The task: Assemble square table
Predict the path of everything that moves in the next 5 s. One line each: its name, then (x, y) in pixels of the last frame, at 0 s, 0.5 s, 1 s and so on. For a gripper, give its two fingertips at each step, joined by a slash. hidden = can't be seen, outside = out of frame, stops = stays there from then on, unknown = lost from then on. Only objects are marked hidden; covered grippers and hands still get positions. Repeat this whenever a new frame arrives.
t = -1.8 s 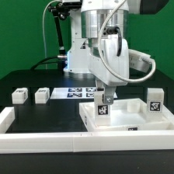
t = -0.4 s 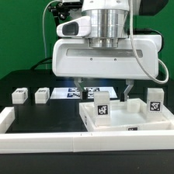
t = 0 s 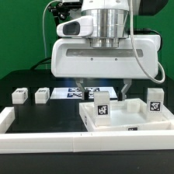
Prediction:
gripper: (89, 100)/(116, 100) (95, 100)/(110, 100) (93, 100)/(107, 101) (96, 99)/(106, 101) (100, 99)/(106, 102) (99, 98)/(107, 103) (90, 99)/(114, 103) (86, 100)/(117, 102) (87, 100)/(120, 101) (92, 101)/(115, 100) (96, 100)/(111, 101)

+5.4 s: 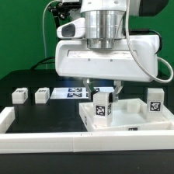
white square tabletop: (124, 117) (123, 117) (125, 118) (127, 118) stops
white table leg: (103, 110) (103, 110) (102, 110) (100, 110) (99, 109) stops
white table leg: (155, 105) (155, 105) (155, 107) (156, 108) stops
gripper: (96, 100)/(110, 102) (98, 100)/(108, 102) (99, 100)/(105, 102) (102, 99)/(102, 101) (106, 99)/(101, 103) (107, 99)/(101, 104) (107, 93)/(113, 97) (106, 91)/(112, 94) (96, 92)/(114, 94) (91, 93)/(110, 96) (84, 97)/(111, 98)

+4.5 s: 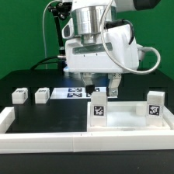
gripper: (91, 93)/(110, 96) (84, 97)/(111, 98) (81, 98)/(108, 99) (78, 101)/(107, 101) (76, 102)/(105, 102) (68, 106)/(97, 107) (66, 107)/(94, 108) (58, 104)/(86, 103) (56, 105)/(85, 103) (61, 107)/(90, 105) (68, 113)/(96, 112)

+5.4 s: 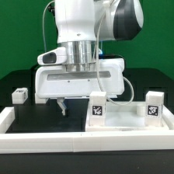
white square tabletop: (126, 119) (118, 119) (117, 119) (118, 117) (118, 116) (114, 114) (108, 112) (102, 110) (93, 109) (94, 111) (89, 112)
white table leg: (98, 109) (90, 109) (89, 109) (92, 109) (95, 108) (102, 106) (110, 103) (114, 101) (113, 98) (118, 98) hidden
white table leg: (154, 109) (146, 109) (145, 109) (147, 107) (148, 105) (145, 100) (140, 94) (133, 90) (122, 87) hidden hidden
gripper: (68, 116)/(94, 115) (79, 115)/(84, 115) (80, 115)/(82, 115) (80, 115)/(82, 115) (79, 116)/(81, 115) (77, 116)/(79, 115) (79, 116)/(81, 115) (79, 116)/(81, 115) (78, 116)/(79, 115) (86, 116)/(86, 115) (90, 116)/(89, 115)

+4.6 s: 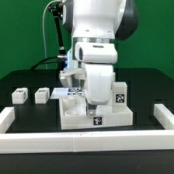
white square tabletop: (95, 112) (88, 112) (82, 113) (82, 113) (82, 112) (79, 112) (72, 113) (66, 113) (71, 113) (73, 114) (89, 113)
white table leg: (120, 98) hidden hidden hidden hidden hidden hidden hidden (100, 92) (100, 93) (115, 93)
white table leg: hidden hidden hidden hidden hidden hidden (73, 88) (61, 89) (57, 87) (57, 89) (71, 88)
gripper: (89, 116)/(89, 115) (90, 116)/(89, 115) (91, 118)/(85, 114) (95, 122)/(81, 114) (94, 124)/(81, 116) (89, 121)/(84, 118) (94, 120)/(92, 119) (94, 120)/(92, 119) (110, 117)/(108, 117) (108, 118)/(106, 118) (130, 115)/(127, 115)

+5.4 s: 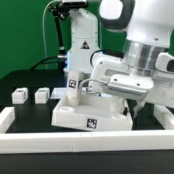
white square tabletop: (92, 113) (93, 116) (93, 118) (100, 118) (109, 117) (111, 119) (113, 120) (120, 119) stops
white table leg: (119, 93) (119, 95) (120, 96) (125, 96) (132, 95) (132, 97) (133, 97) (137, 97) stops
white table leg: (74, 88) (75, 91) (76, 94) (80, 93) (87, 93) (86, 95) (87, 97) (92, 97) stops
gripper: (129, 117)/(126, 117) (121, 120)/(118, 119) (132, 119)/(129, 119) (131, 120)/(128, 119) (152, 117)/(149, 117) (146, 121)/(143, 121) (151, 119)/(148, 119) (151, 119)/(149, 119) (155, 119)/(152, 119) (155, 121)/(130, 118) (156, 119)/(127, 115)

